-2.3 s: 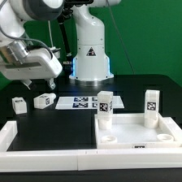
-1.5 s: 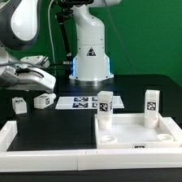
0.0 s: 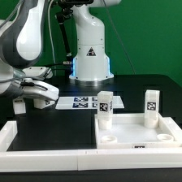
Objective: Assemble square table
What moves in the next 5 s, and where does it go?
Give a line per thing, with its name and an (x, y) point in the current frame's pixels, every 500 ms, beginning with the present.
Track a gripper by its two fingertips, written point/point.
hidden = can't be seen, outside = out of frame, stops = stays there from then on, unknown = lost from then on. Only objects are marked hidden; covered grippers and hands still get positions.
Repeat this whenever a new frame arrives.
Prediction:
white tagged table leg: (44, 101) (44, 91) (44, 82) (45, 73) (49, 61) (67, 57) (95, 61) (113, 66) (152, 85) (157, 91) (161, 96)
gripper: (41, 99)/(48, 99) (41, 99)/(48, 99) (42, 71)/(49, 70) (41, 70)/(49, 69) (48, 51)/(58, 49) (59, 57)/(70, 56) (90, 57)/(104, 55) (111, 63)/(125, 60) (148, 80)/(163, 81) (157, 86)/(172, 86) (165, 94)/(180, 94)

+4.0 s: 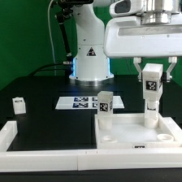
white tagged table leg: (152, 85) (157, 91) (161, 96) (165, 102) (166, 109) (167, 116) (166, 121) stops
gripper: (148, 80)/(163, 81) (157, 86)/(172, 86) (165, 94)/(180, 94) (159, 96)/(174, 96) (158, 106)/(174, 106) (163, 112)/(178, 112) (161, 116)/(176, 116) (159, 116)/(178, 117) (152, 116)/outside (152, 114)/outside (145, 103)/(180, 105)

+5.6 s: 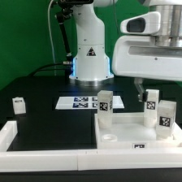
white tagged table leg: (166, 121) (166, 121) (166, 121) (164, 120) (162, 120) (165, 120) (170, 124) (169, 125) (168, 125) (166, 125) (166, 125)
white square tabletop: (135, 131) (135, 131) (135, 131) (134, 130) (133, 130) (135, 131) (136, 134) stops
white tagged table leg: (151, 108) (151, 108) (151, 108) (151, 108) (150, 108) (152, 109) (153, 111) stops
gripper: (149, 101)/outside (155, 101)/outside (149, 103)/outside (145, 114)/(179, 115) (153, 115)/(169, 116) (155, 114)/(167, 117) (157, 115)/(160, 117) (162, 107)/outside (152, 112)/outside (156, 114)/(179, 115) (161, 113)/(173, 116)

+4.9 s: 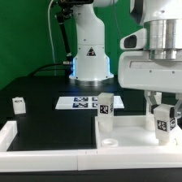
white tagged table leg: (165, 125) (169, 125) (170, 125) (169, 125) (169, 125) (170, 125) (170, 125) (169, 125) (170, 125) (169, 125) (168, 126)
gripper: (160, 113)/(173, 116) (166, 113)/(170, 116) (175, 113)/(175, 116) (164, 107)/(180, 117) (161, 111)/outside (162, 115)/outside (168, 116)/(180, 120) (170, 117)/(179, 121) (179, 120)/(177, 122) (170, 119)/outside (160, 121)/outside

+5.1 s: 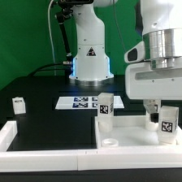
white tagged table leg: (168, 126) (169, 126) (164, 126) (163, 126) (163, 127) (163, 127) (159, 126) (154, 126) (162, 126) (167, 127) (167, 127)
white square tabletop: (136, 134) (136, 134) (134, 134) (132, 134) (132, 135) (132, 135) (129, 134) (126, 133) (132, 133) (135, 135) (135, 135)
white tagged table leg: (106, 112) (106, 112) (104, 112) (102, 112) (102, 112) (102, 112) (101, 112) (100, 110) (104, 111) (105, 112) (105, 112)
white tagged table leg: (153, 111) (153, 111) (152, 111) (150, 111) (149, 111) (149, 111) (148, 111) (147, 111) (151, 111) (153, 111) (153, 111)
gripper: (158, 121)/outside (162, 122)/(177, 124) (159, 122)/(167, 124) (161, 121)/(161, 125) (161, 118)/(177, 124) (156, 119)/outside (135, 126)/(169, 126) (144, 125)/(159, 127) (152, 123)/(160, 127) (162, 122)/(161, 127) (163, 121)/(159, 127)

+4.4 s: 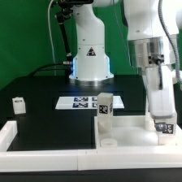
white tagged table leg: (167, 127) (167, 127) (167, 127) (167, 127) (167, 127) (168, 127) (168, 127) (164, 127) (162, 127) stops
white square tabletop: (135, 135) (135, 135) (135, 135) (135, 135) (135, 135) (136, 135) (135, 134) (132, 134) stops
gripper: (160, 122)/(162, 128) (163, 121)/(159, 127) (162, 117)/(166, 128) (159, 116)/outside (159, 119)/outside (165, 121)/(179, 124) (165, 121)/(175, 125) (166, 121)/(167, 126) (165, 121)/(163, 127) (152, 102)/(148, 110) (146, 97)/(143, 103)

